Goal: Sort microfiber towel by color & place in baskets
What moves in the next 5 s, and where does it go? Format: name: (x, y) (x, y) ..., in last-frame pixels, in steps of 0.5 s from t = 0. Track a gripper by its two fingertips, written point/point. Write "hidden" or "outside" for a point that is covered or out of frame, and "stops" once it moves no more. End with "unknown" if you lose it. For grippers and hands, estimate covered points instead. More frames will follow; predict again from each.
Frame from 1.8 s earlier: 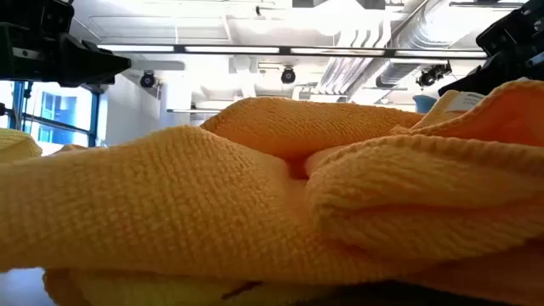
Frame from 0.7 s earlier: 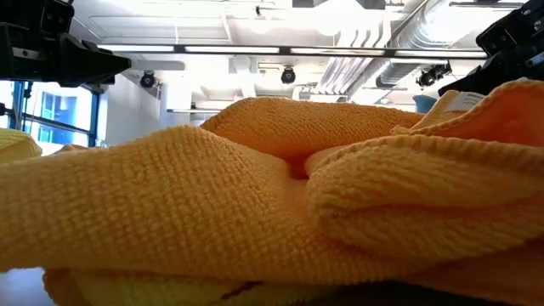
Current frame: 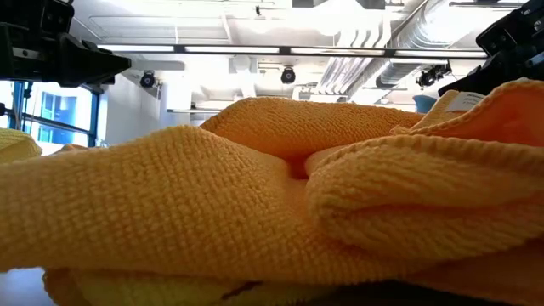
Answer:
robot's left gripper: (130, 66)/(130, 66) (130, 66)/(130, 66) (130, 66)/(130, 66) (130, 66)/(130, 66) (130, 65)/(130, 65) (143, 64)/(139, 59) (149, 70)/(147, 60) (180, 67)/(184, 59) (257, 71)/(262, 67) (297, 127)/(301, 128) (287, 165)/(290, 168)

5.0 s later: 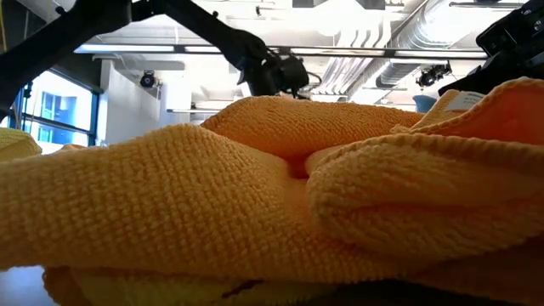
yellow microfiber towel: hidden hidden (260, 108) (209, 101) (158, 95) hidden hidden hidden hidden hidden hidden
robot's left gripper: (287, 165)/(290, 168) (280, 147)/(280, 147) (256, 41)/(256, 41) (187, 10)/(187, 10) (173, 61)/(173, 61) (162, 114)/(162, 114) (171, 146)/(171, 146) (159, 161)/(164, 162) (162, 150)/(172, 150) (168, 139)/(177, 139) (162, 182)/(171, 185)

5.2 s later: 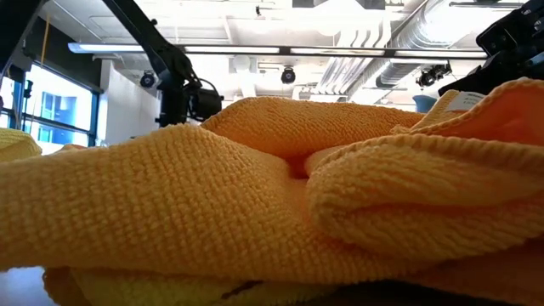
robot's left gripper: (161, 182)/(171, 184) (174, 138)/(183, 138) (197, 96)/(204, 96) (207, 101)/(208, 101) (191, 126)/(189, 128) (179, 135)/(176, 137) (164, 107)/(159, 105) (140, 108)/(132, 105) (141, 92)/(132, 90) (141, 91)/(132, 88) (140, 88)/(131, 84)
robot's right gripper: (440, 94)/(440, 94) (440, 94)/(440, 94) (440, 94)/(440, 94) (440, 94)/(440, 94) (440, 94)/(440, 94) (437, 83)/(437, 83) (426, 72)/(426, 72) (390, 56)/(390, 56) (331, 39)/(331, 39) (343, 37)/(343, 37) (393, 82)/(406, 99)

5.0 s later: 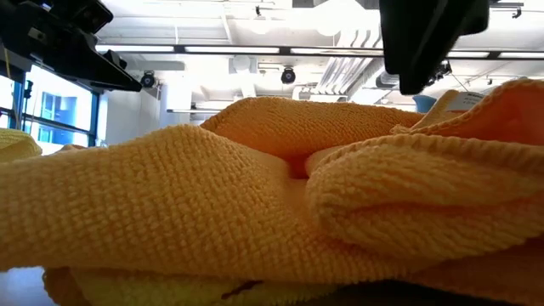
orange microfiber towel: (293, 196) (293, 196) (298, 182) (358, 88) (430, 50) (536, 89) hidden hidden hidden hidden hidden
robot's left gripper: (140, 88)/(131, 84) (141, 88)/(132, 84) (153, 81)/(149, 78) (152, 82)/(148, 79) (150, 91)/(145, 88) stops
robot's right gripper: (393, 82)/(406, 99) (394, 186)/(394, 185) (373, 125)/(374, 126) outside outside outside outside outside outside outside outside

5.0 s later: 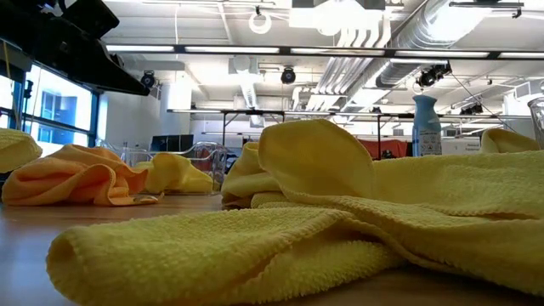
yellow microfiber towel: (269, 178) (269, 178) (269, 178) (269, 178) (269, 178) (267, 179) (265, 180) (263, 151) (189, 78) (190, 84) (177, 116)
robot's left gripper: (149, 93)/(144, 91) (149, 93)/(144, 90) (157, 84)/(154, 80) (184, 82)/(181, 79) (233, 88)/(233, 85) (278, 115)/(281, 115) (256, 164)/(258, 166) (241, 113)/(241, 113) (210, 9)/(210, 9) (197, 24)/(197, 24) (184, 58)/(184, 58)
robot's right gripper: outside (452, 70)/(467, 80) (376, 118)/(384, 120) (392, 129)/(397, 132) (423, 110)/(423, 115) (442, 86)/(440, 92) (443, 86)/(441, 92) (442, 86)/(440, 92) (442, 92)/(441, 97) stops

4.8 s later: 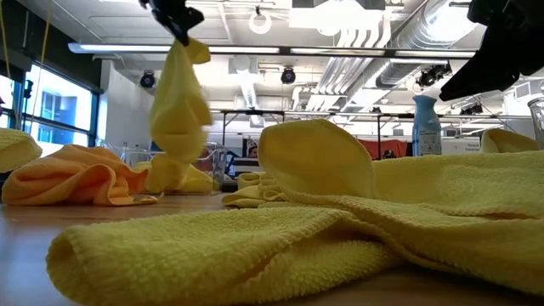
yellow microfiber towel: (180, 105) (173, 133) (167, 147) (167, 148) (167, 149) (168, 157) (169, 166) stops
robot's left gripper: (185, 45)/(185, 45) (181, 84)/(181, 84) (171, 128)/(171, 128) (169, 141)/(176, 141) (174, 125)/(183, 122) (164, 157)/(173, 157) (156, 186)/(165, 187) (163, 152)/(173, 151) (167, 161)/(176, 161) (164, 175)/(173, 176) (174, 130)/(183, 129)

